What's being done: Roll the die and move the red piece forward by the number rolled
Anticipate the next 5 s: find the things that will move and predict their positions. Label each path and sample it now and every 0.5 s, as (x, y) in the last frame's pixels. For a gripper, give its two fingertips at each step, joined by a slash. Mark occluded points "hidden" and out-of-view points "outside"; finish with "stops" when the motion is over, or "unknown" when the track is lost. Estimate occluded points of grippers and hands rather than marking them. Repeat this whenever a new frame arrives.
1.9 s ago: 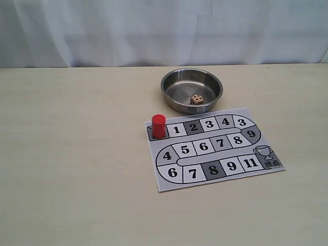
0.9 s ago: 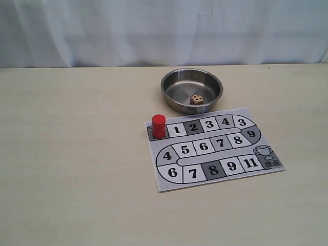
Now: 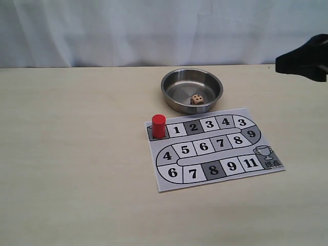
wooden die: (197, 100) (197, 100) (197, 100) (197, 100) (197, 100) (197, 100) (197, 100) (216, 87) (261, 108) (286, 132) (221, 152)
robot's right gripper: (277, 62)/(298, 62) (226, 58)/(246, 53) (200, 60)/(221, 56) (188, 73)/(208, 68) (188, 94)/(206, 89) (187, 102)/(204, 97) (189, 101)/(202, 98) (191, 79)/(202, 76) (248, 104)/(263, 98) (276, 130)/(292, 126) (227, 126)/(252, 126)

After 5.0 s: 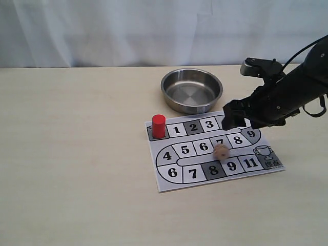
robot's right gripper: (227, 126)/(252, 126) (230, 124)/(255, 122) (232, 124)/(254, 123) (233, 125)/(255, 123) (234, 126)/(254, 124) (229, 131)/(231, 130) (189, 148)/(191, 148) (143, 184)/(145, 183) (73, 213)/(75, 211) outside outside

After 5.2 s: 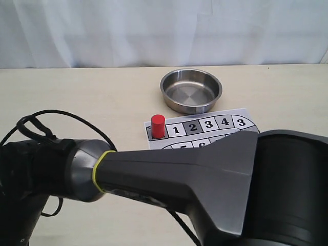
robot's right gripper: outside outside outside outside outside outside outside (99, 153)/(101, 151) (139, 123)/(160, 113) (146, 116)/(165, 106) (147, 123)/(166, 114)

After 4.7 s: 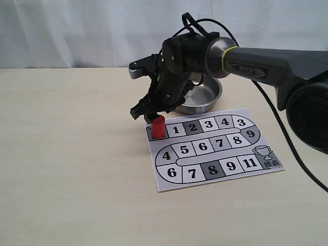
red cylindrical game piece: (158, 126) (159, 126) (168, 116) (176, 118) (189, 117) (194, 119) (196, 115) (211, 109) (219, 109) (228, 108) (226, 113)
robot's right gripper: (147, 121)/(166, 111) (148, 130)/(166, 121) (153, 120)/(166, 114) (169, 119)/(182, 114) (178, 117)/(192, 112) (184, 120)/(198, 117) (188, 118)/(201, 114) (202, 112)/(216, 108) (203, 121)/(216, 117) (219, 110)/(233, 107) (217, 120)/(231, 117)

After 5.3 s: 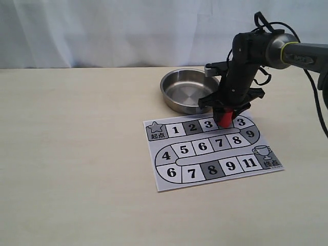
robot's right gripper: (216, 120)/(232, 117) (213, 112)/(234, 109) (234, 105)/(236, 104) (286, 122)/(288, 122) (301, 128)/(304, 128) outside outside outside outside outside outside

